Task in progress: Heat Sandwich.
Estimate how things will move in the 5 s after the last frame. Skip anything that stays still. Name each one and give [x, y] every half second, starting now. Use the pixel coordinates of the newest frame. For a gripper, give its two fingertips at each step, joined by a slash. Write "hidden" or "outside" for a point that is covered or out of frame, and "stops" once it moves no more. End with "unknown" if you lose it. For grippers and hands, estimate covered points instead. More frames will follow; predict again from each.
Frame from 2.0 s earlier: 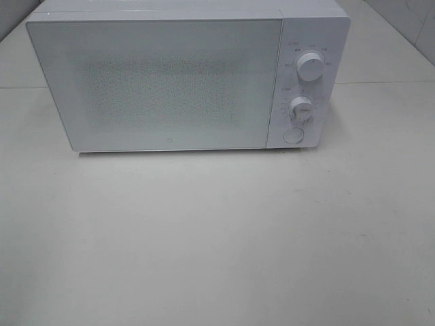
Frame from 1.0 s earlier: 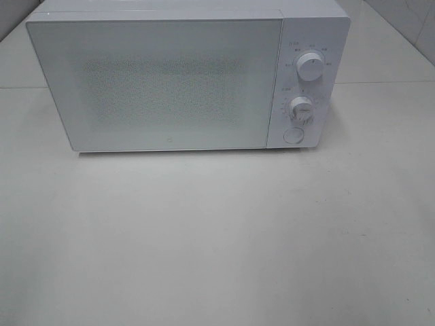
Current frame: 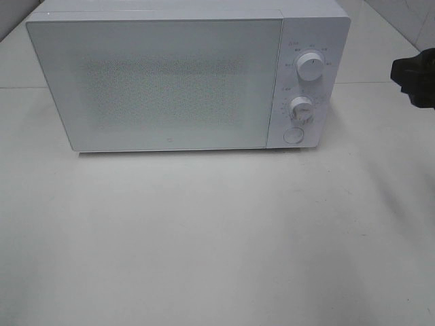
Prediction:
black robot gripper: [394, 66]/[402, 90] [380, 98]/[382, 126] [336, 130]/[329, 161] [332, 135]/[326, 163] [327, 139]/[323, 164] [333, 145]/[332, 173] [337, 156]/[338, 170] [324, 166]/[324, 170] [307, 159]/[308, 163] [294, 142]/[295, 146] [291, 136]/[292, 140]

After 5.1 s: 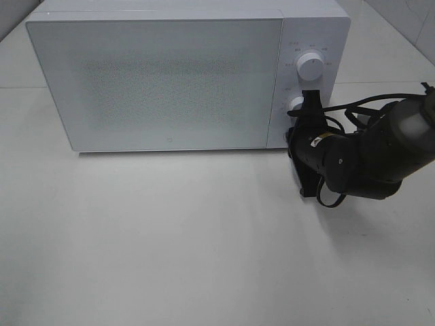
white microwave door: [162, 86] [162, 86] [162, 86] [155, 103] [121, 139] [98, 153] [95, 155] stops
black robot gripper: [291, 135]/[292, 139] [291, 134]/[292, 139] [291, 134]/[292, 138] [291, 133]/[292, 138] [291, 134]/[292, 138] [290, 133]/[290, 137] [292, 141]/[293, 144] [297, 153]/[298, 156] [300, 175]/[302, 179] [315, 207]/[320, 211] [318, 185]/[341, 209]

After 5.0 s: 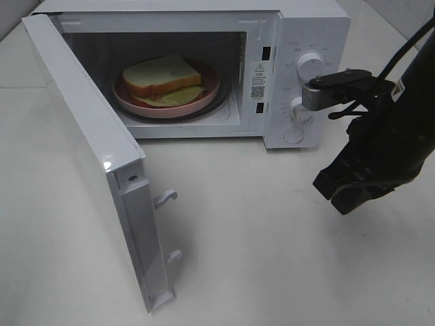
black robot gripper: [318, 185]/[341, 209] [338, 174]/[343, 195] [369, 153]/[345, 220] [321, 136]/[306, 189] [273, 119]/[268, 158] [235, 103]/[232, 137] [211, 99]/[209, 131] [195, 97]/[194, 128] [181, 96]/[181, 125] [176, 95]/[176, 123] [171, 95]/[171, 121]

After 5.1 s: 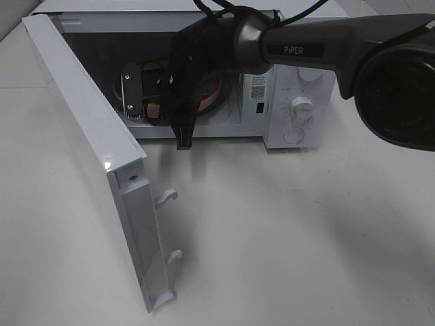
pink plate with sandwich: [167, 88] [170, 89] [172, 92] [174, 98] [175, 106] [178, 117] [198, 127] [235, 136] [278, 144] [321, 152] [373, 148]
black robot gripper: [170, 94]/[170, 120] [174, 104]/[174, 115] [180, 109]/[180, 117] [189, 114]/[189, 122] [197, 121]/[197, 129] [209, 130]/[209, 139] [238, 140]/[238, 148] [282, 150]/[282, 158] [332, 159]/[332, 168] [381, 169]/[381, 178] [417, 168]/[417, 178]

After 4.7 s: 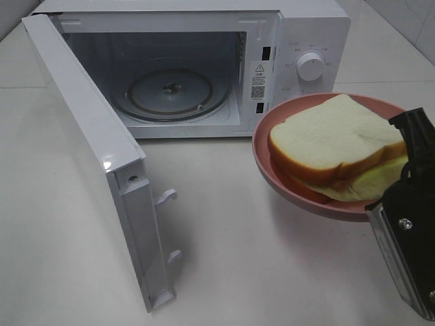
pink plate with sandwich: [338, 156] [395, 144] [434, 147] hidden hidden hidden hidden hidden hidden [434, 173] [434, 182]
black robot gripper: [400, 173]/[400, 182] [428, 166]/[428, 175] [434, 169]/[434, 179] [434, 156]/[434, 166] [434, 146]/[434, 156] [434, 147]/[434, 156] [434, 144]/[434, 152] [434, 148]/[434, 156] [431, 163]/[428, 171] [420, 174]/[416, 183] [413, 183]/[408, 192]

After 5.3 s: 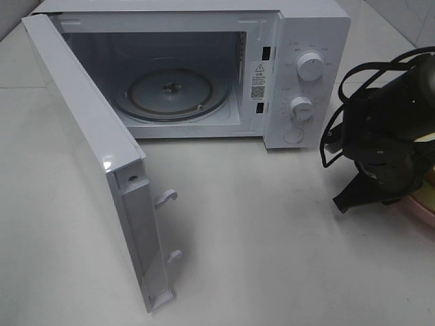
pink plate with sandwich: [434, 188] [434, 196] stops
black robot gripper: [410, 188]/[404, 197] [405, 195]/[396, 204] [407, 191]/[388, 207] [412, 179]/[367, 205] [413, 167]/[383, 179] [424, 157]/[409, 159] [434, 152]/[431, 152] outside outside outside outside

